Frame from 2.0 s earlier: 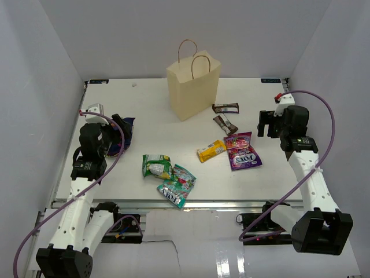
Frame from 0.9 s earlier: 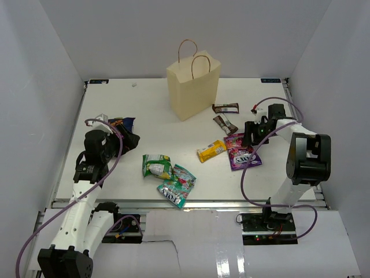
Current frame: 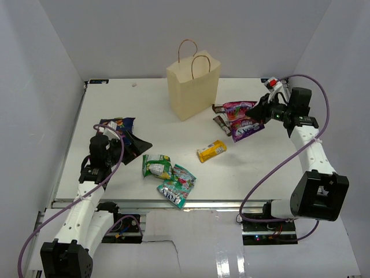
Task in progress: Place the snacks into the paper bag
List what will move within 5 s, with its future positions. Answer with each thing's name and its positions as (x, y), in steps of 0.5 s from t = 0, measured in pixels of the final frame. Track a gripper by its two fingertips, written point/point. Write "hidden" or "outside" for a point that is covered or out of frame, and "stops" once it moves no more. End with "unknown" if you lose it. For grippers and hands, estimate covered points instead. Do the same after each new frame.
cream paper bag: (194, 85) (194, 85) (194, 85) (194, 85) (194, 85) (194, 85) (194, 85) (205, 83) (212, 80) stops
purple Fox's candy bag: (243, 120) (230, 29) (205, 49) hidden hidden hidden hidden hidden hidden hidden hidden
dark blue chip bag: (116, 137) (116, 137) (116, 137) (116, 137) (116, 137) (114, 135) (128, 128) (161, 119) (171, 117) stops
robot's left gripper: (140, 152)/(151, 144) (142, 152)/(152, 144) (141, 152)/(151, 144) (123, 139)/(136, 128) (113, 124)/(130, 124) (116, 125)/(124, 127) (123, 119)/(125, 119) (142, 75)/(143, 75) (145, 78)/(157, 81) (141, 123)/(155, 122) (133, 142)/(147, 141)
robot's right gripper: (245, 113)/(245, 113) (235, 22)/(235, 22) (204, 44)/(204, 44) (199, 54)/(208, 43) (223, 76)/(234, 61) (232, 123)/(242, 110) (235, 124)/(245, 112) (237, 125)/(247, 113) (234, 129)/(244, 117) (178, 124)/(193, 116) (171, 109)/(187, 109)

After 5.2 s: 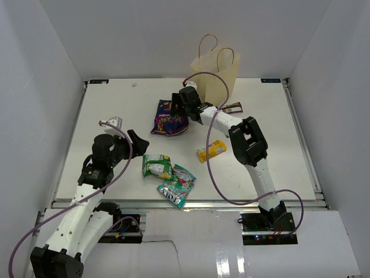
dark blue chip bag: (171, 117) (167, 123) (163, 135) (165, 136) (165, 135) (167, 131) (173, 119) (167, 93) (174, 37) (210, 28) (216, 37)
robot's right gripper: (172, 111)/(186, 111) (169, 117)/(169, 117) (160, 105)/(160, 105) (165, 128)/(175, 117) (167, 135)/(177, 133) (170, 131)/(172, 129) (174, 120)/(175, 117) (170, 99)/(170, 95) (185, 31)/(188, 27) (220, 28)/(223, 24) (227, 34)/(230, 30)

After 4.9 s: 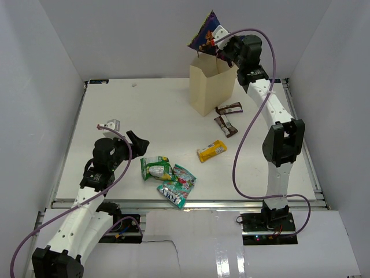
dark blue chip bag: (213, 38) (221, 33) (216, 34) (214, 43) (219, 45) (218, 51) (218, 75) stops
robot's left gripper: (134, 144)/(148, 141) (134, 145)/(148, 142) (134, 145)/(148, 142) (135, 146)/(148, 143) (136, 147)/(149, 144) (136, 147)/(150, 143) (136, 146)/(150, 143) (138, 147)/(151, 143) (133, 161)/(143, 146) (132, 178)/(141, 160) (132, 182)/(140, 163)
robot's right gripper: (223, 36)/(226, 33) (233, 31)/(236, 28) (226, 31)/(229, 27) (221, 39)/(223, 36) (231, 42)/(234, 39) (230, 43)/(233, 39) (227, 43)/(241, 27) (231, 38)/(246, 18) (220, 137)/(233, 129) (211, 141)/(227, 138) (205, 151)/(222, 151)

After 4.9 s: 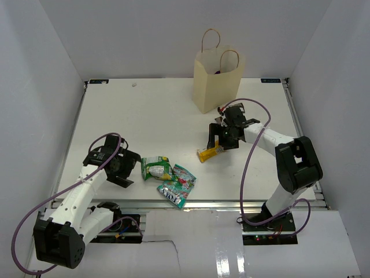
yellow snack pack: (212, 151) (212, 147) (209, 146) (196, 53) hidden hidden hidden hidden hidden hidden hidden
green snack bag: (157, 169) (157, 169) (157, 169) (157, 169) (157, 169) (158, 169) (161, 163) (175, 115) (194, 57) (205, 51) (213, 65)
robot's left gripper: (132, 181)/(140, 162) (134, 182)/(142, 164) (137, 169)/(146, 153) (138, 164)/(148, 150) (139, 165)/(148, 150) (145, 178)/(153, 160) (156, 175)/(158, 170) (167, 125)/(168, 125) (192, 51)/(193, 51) (202, 53)/(203, 52) (208, 59)/(215, 55)
robot's right gripper: (208, 148)/(223, 149) (208, 148)/(219, 147) (207, 149)/(207, 149) (191, 62)/(191, 62) (202, 54)/(219, 49) (202, 70)/(213, 57) (209, 118)/(217, 105) (218, 148)/(216, 131) (222, 161)/(220, 146) (223, 167)/(221, 153) (222, 170)/(221, 157)

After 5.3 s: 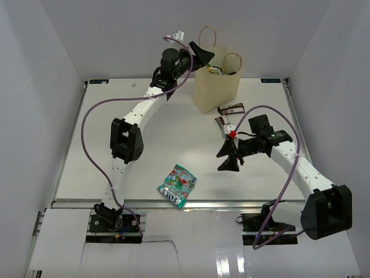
teal Fox's candy bag: (177, 186) (177, 186) (179, 184) (186, 154) (195, 66) (209, 46) (219, 65) (221, 69) stops
brown snack bar: (226, 127) (226, 127) (226, 127) (226, 127) (226, 127) (226, 127) (226, 127) (226, 127) (226, 127) (222, 132) (206, 100)
robot's left gripper: (203, 57)/(213, 53) (135, 97)/(152, 95) (125, 151)/(139, 143) (130, 154)/(144, 146) (133, 152)/(147, 144) (136, 152)/(149, 144) (140, 151)/(153, 144) (143, 152)/(156, 145) (145, 151)/(157, 144) stops
robot's right gripper: (216, 169)/(215, 157) (183, 177)/(188, 164) (177, 177)/(180, 173) (185, 146)/(185, 145) (193, 41)/(195, 39) (228, 29)/(230, 28) (224, 33)/(242, 21) (245, 90)/(256, 89) (217, 132)/(231, 127) (226, 135)/(226, 135) (206, 91)/(206, 91)

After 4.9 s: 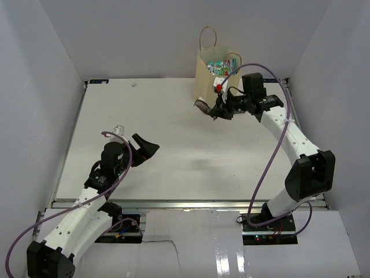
brown snack bar: (206, 109) (208, 78) (213, 68) (218, 72) (218, 72) (216, 71) (217, 72) hidden (217, 72) hidden (217, 72)
brown snack bar: (231, 109) (231, 109) (231, 109) (231, 109) (231, 109) (230, 109) (231, 117) (207, 98) (201, 51) hidden (225, 69)
robot's left gripper: (146, 153)/(158, 146) (145, 152)/(157, 145) (145, 153)/(157, 145) (146, 152)/(158, 145) (148, 152)/(160, 145) (149, 153)/(161, 146) (151, 154)/(163, 146) (154, 150)/(166, 143) (153, 146)/(164, 140) stops
robot's right gripper: (210, 113)/(210, 113) (208, 50)/(208, 50) (196, 59)/(207, 52) (240, 76)/(246, 67) (244, 114)/(248, 99) (232, 117)/(234, 102) (231, 118)/(231, 116) (207, 120)/(207, 119) (203, 42)/(204, 42) (203, 56)/(218, 49) (200, 94)/(208, 77)

